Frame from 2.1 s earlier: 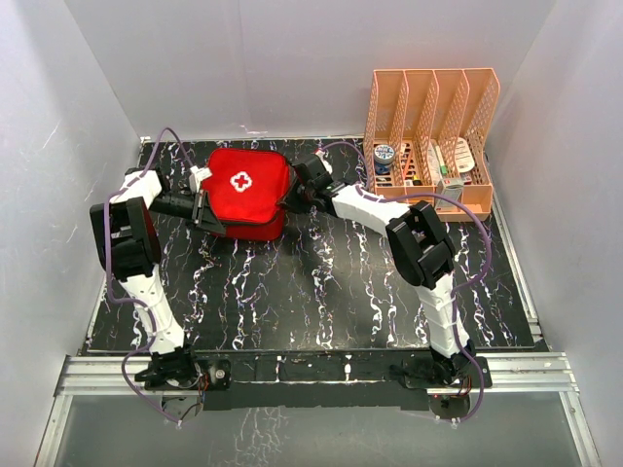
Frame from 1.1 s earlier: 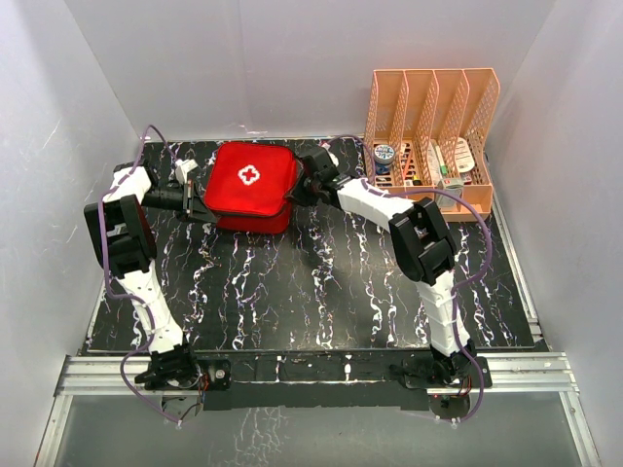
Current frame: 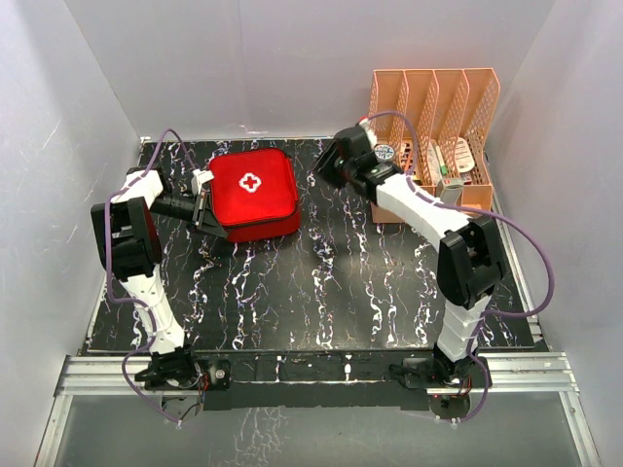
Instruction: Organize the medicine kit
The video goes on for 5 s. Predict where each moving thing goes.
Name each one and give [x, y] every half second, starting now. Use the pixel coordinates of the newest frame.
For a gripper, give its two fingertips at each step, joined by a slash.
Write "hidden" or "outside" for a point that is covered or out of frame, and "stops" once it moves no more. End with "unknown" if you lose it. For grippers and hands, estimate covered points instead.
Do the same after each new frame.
robot's left gripper: [226, 236]/[227, 236] [227, 237]/[228, 237] [228, 237]/[229, 237] [231, 235]/[231, 235] [234, 233]/[235, 232] [234, 232]/[234, 232] [214, 217]/[214, 217] [215, 222]/[218, 220] [225, 243]/[231, 240] [225, 226]/[236, 227] [220, 224]/[235, 225]
robot's right gripper: [310, 169]/[319, 176] [267, 221]/[278, 228] [263, 213]/[271, 224] [266, 217]/[267, 220] stops

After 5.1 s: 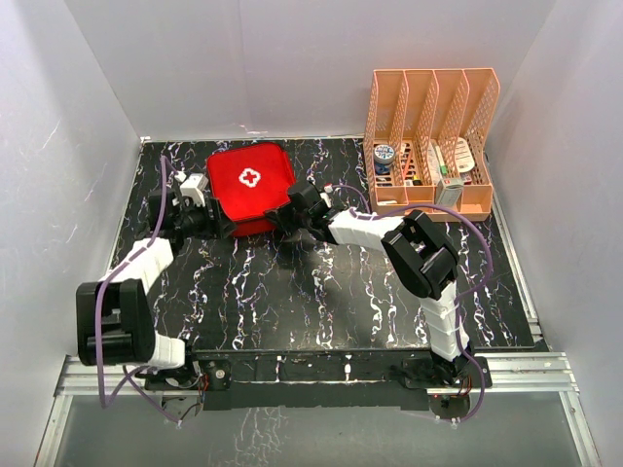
robot's left gripper: [220, 223]/[236, 224] [218, 230]/[237, 232] [219, 235]/[238, 235] [226, 234]/[243, 234] [225, 226]/[241, 225] [229, 225]/[241, 225] [235, 227]/[238, 226] [236, 227]/[237, 227] [228, 229]/[229, 229] [219, 227]/[222, 227] [234, 234]/[250, 235]

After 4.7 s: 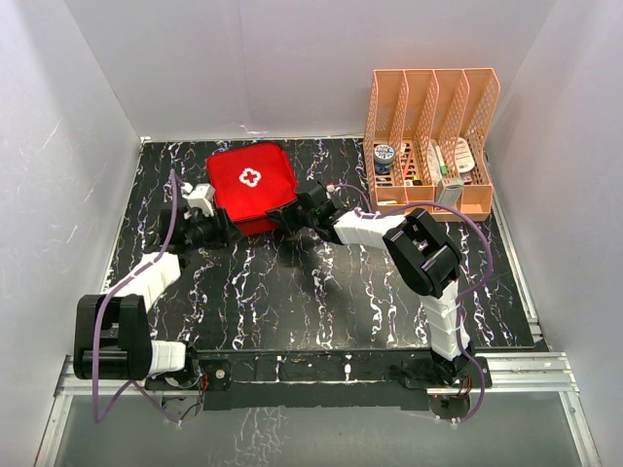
robot's left gripper: [229, 233]/[243, 233] [231, 232]/[248, 232] [232, 228]/[250, 229] [237, 225]/[244, 225] [241, 226]/[242, 226] [226, 232]/[227, 231] [202, 222]/[203, 222] [216, 224]/[230, 223] [224, 226]/[242, 228] [222, 222]/[240, 223] [230, 219]/[231, 219]

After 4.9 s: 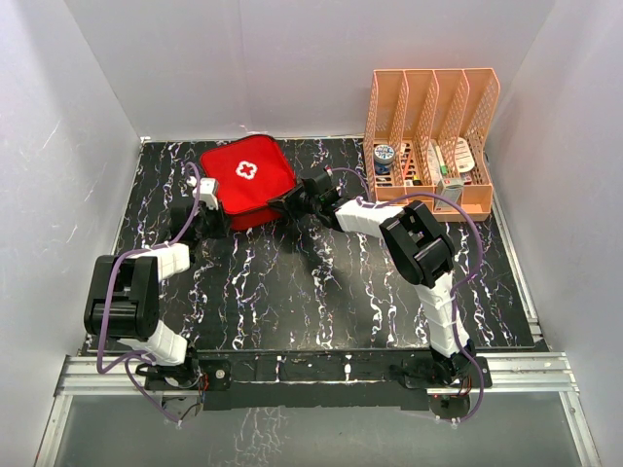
red first aid kit case: [250, 182] [250, 182] [252, 183] [256, 185] [264, 185] [263, 184] [262, 183] [259, 183] [258, 183] [258, 187] [264, 193]
robot's left gripper: [229, 219]/[231, 219] [229, 219]/[230, 219] [226, 220]/[227, 221] [233, 222]/[233, 223] [240, 221]/[241, 221] [243, 222]/[244, 222] [249, 223]/[250, 223] [250, 223]/[251, 223] [241, 220]/[242, 220] [225, 212]/[225, 212] [215, 209]/[216, 209]
robot's right gripper: [271, 204]/[272, 206] [272, 203]/[273, 206] [276, 205]/[277, 207] [285, 203]/[286, 205] [296, 199]/[298, 201] [294, 191]/[302, 198] [271, 204]/[281, 211] [274, 208]/[276, 210] [273, 210]/[275, 211] [275, 213]/[277, 215] [288, 219]/[290, 220]

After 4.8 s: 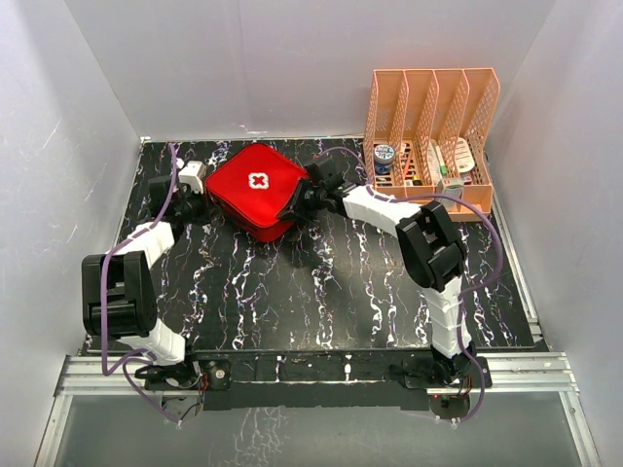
red first aid kit case: [260, 192] [273, 196] [269, 201] [269, 203] [273, 204] [276, 204] [276, 204] [270, 201] [264, 197] stops
robot's left gripper: [217, 209]/[218, 209] [213, 211]/[214, 211] [211, 212]/[212, 212] [213, 215]/[214, 215] [220, 219]/[221, 219] [226, 221]/[226, 221] [228, 221]/[228, 222] [228, 223]/[229, 223] [238, 230]/[239, 230] [234, 233]/[235, 233] [220, 230]/[221, 230]
robot's right gripper: [281, 217]/[283, 218] [307, 215]/[310, 216] [313, 206]/[323, 210] [315, 203]/[326, 208] [288, 226]/[299, 232] [303, 221]/[317, 230] [309, 223]/[316, 229] [312, 222]/[315, 224] [308, 196]/[310, 198] stops

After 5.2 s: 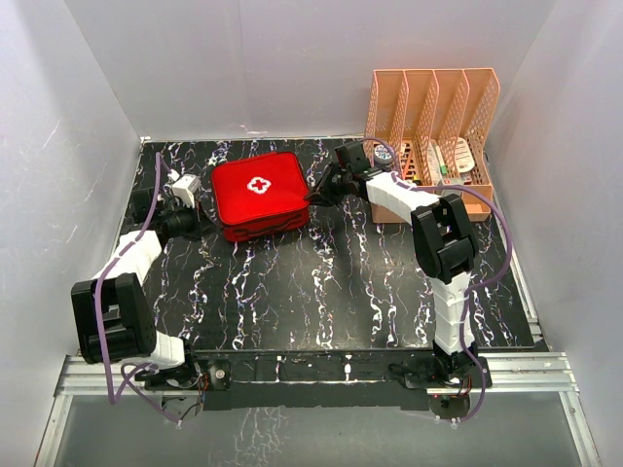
red first aid kit case: [261, 197] [261, 197] [262, 197] [263, 198] [264, 198] [265, 198] [263, 198] [264, 198] [267, 198] [270, 199] [287, 199]
robot's left gripper: [216, 228]/[217, 228] [219, 230]/[219, 230] [225, 234]/[226, 234] [237, 237]/[238, 238] [245, 238]/[245, 239] [245, 239]/[245, 239] [243, 238]/[244, 238] [229, 231]/[229, 231] [226, 229]/[226, 229] [222, 226]/[223, 226] [204, 216]/[204, 217]
robot's right gripper: [309, 199]/[311, 201] [313, 197]/[315, 199] [308, 187]/[310, 188] [334, 173]/[342, 181] [297, 203]/[307, 210] [279, 207]/[289, 215] [282, 212]/[284, 213] [281, 213]/[283, 215] [284, 213]/[286, 215] [289, 214]/[291, 216] [316, 209]/[318, 210]

